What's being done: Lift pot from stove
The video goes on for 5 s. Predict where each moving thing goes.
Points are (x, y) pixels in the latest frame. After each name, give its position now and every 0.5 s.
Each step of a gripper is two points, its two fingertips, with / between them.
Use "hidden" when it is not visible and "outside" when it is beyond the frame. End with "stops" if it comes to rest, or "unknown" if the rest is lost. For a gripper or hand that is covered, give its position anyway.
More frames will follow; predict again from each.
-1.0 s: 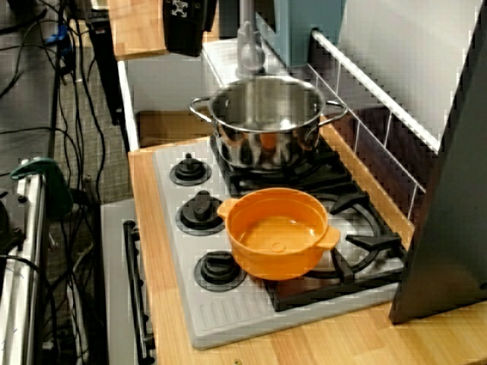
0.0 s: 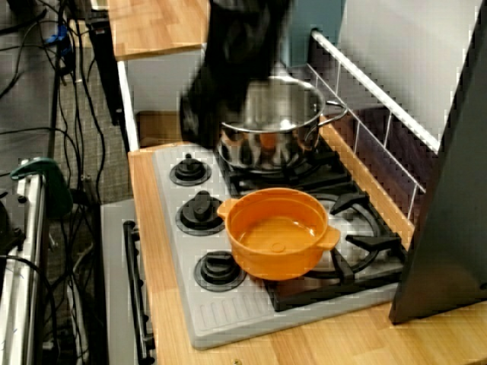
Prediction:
orange pot: (278, 233) (278, 233) (278, 233) (278, 233) (278, 233) (278, 233) (269, 228) (258, 223) (242, 203) (228, 176) (229, 132)
black robot gripper: (199, 144)/(225, 115) (203, 219)/(231, 184) (208, 228)/(232, 191) (216, 242)/(236, 203) (232, 266)/(251, 220) (248, 290)/(266, 237) (246, 288)/(261, 243) (240, 280)/(252, 246) (225, 254)/(236, 226) (211, 221)/(222, 196) (213, 172)/(224, 148)

